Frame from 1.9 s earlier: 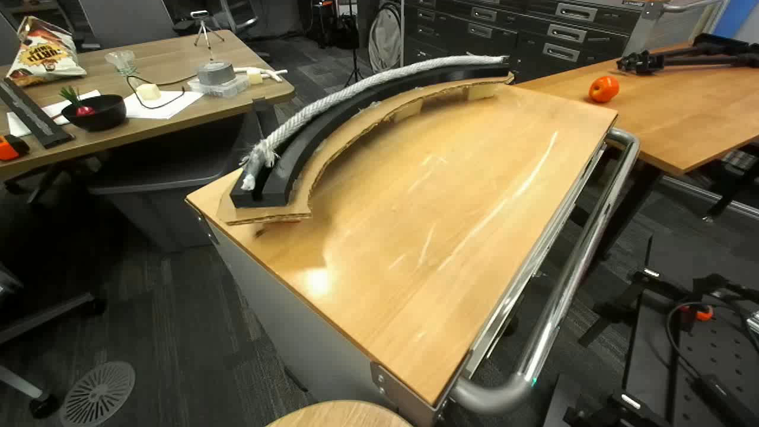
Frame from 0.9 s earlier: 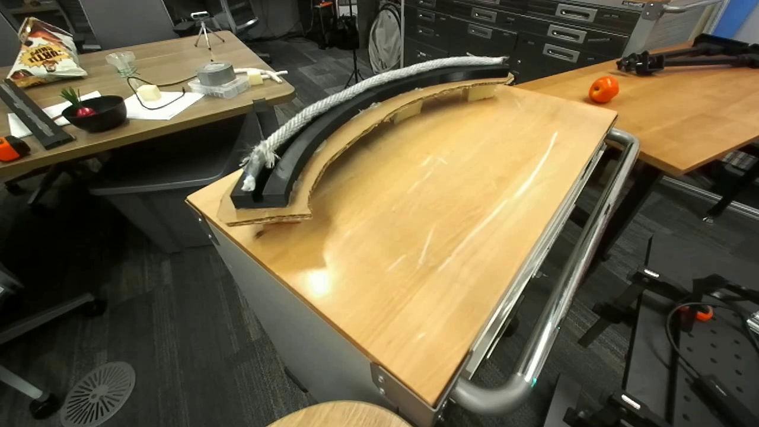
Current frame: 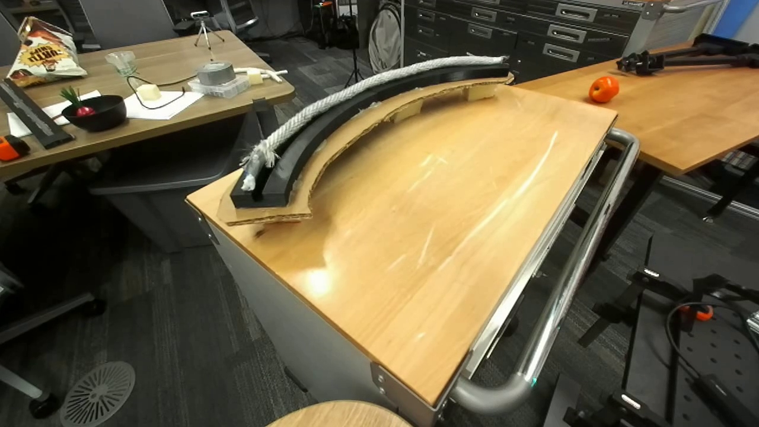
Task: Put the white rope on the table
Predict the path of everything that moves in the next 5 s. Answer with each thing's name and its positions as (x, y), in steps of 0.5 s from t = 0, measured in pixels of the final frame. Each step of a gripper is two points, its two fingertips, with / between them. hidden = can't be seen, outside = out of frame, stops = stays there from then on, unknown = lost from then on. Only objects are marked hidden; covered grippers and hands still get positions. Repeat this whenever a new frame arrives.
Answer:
gripper: outside outside outside outside outside outside (324, 49)/(387, 55) (274, 90)/(332, 98) (256, 103)/(311, 113) (264, 120)/(314, 127) (278, 130)/(307, 135)

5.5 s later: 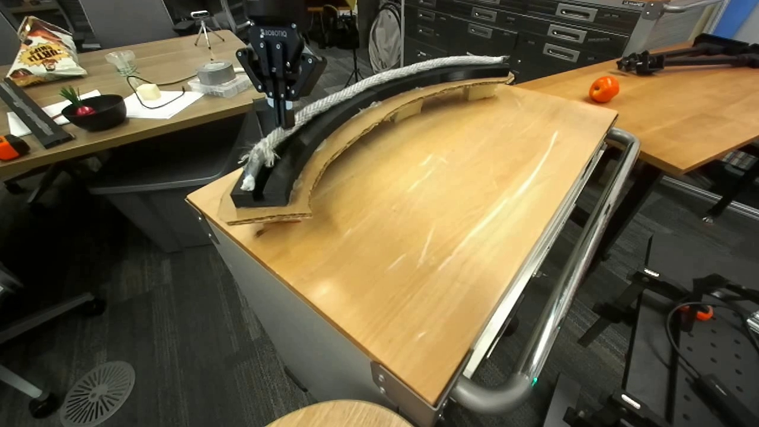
white rope: (350, 93) (363, 93) (413, 107) (413, 157) (412, 168) stops
gripper: (286, 128)/(290, 129) (290, 97)/(294, 97) (393, 126)/(399, 124) (399, 146)/(427, 135) (404, 45)/(477, 16) (401, 18)/outside outside outside outside outside outside

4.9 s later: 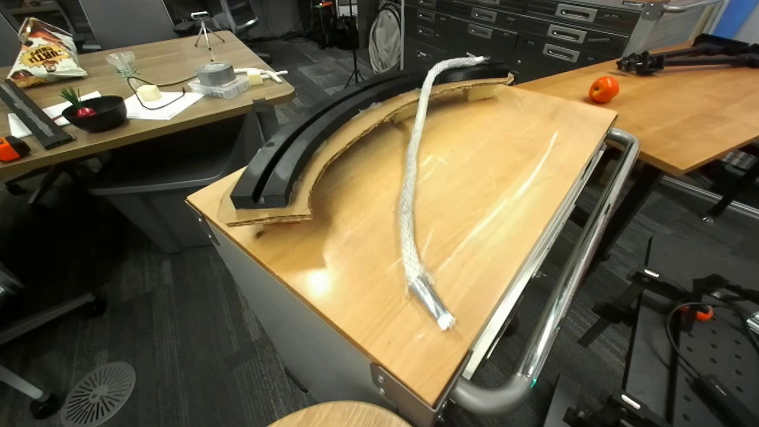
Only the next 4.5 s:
white rope: (412, 168) (412, 168) (412, 168) (412, 168) (412, 168) (413, 164) (402, 167) (391, 176) (386, 187) (385, 192)
gripper: outside (445, 23)/(474, 31) (446, 47)/(472, 53) (444, 65)/(462, 71) (448, 70)/(453, 72) (460, 67)/(462, 67) (490, 52)/(493, 51) (504, 93)/(507, 91) (509, 96)/(519, 92) outside

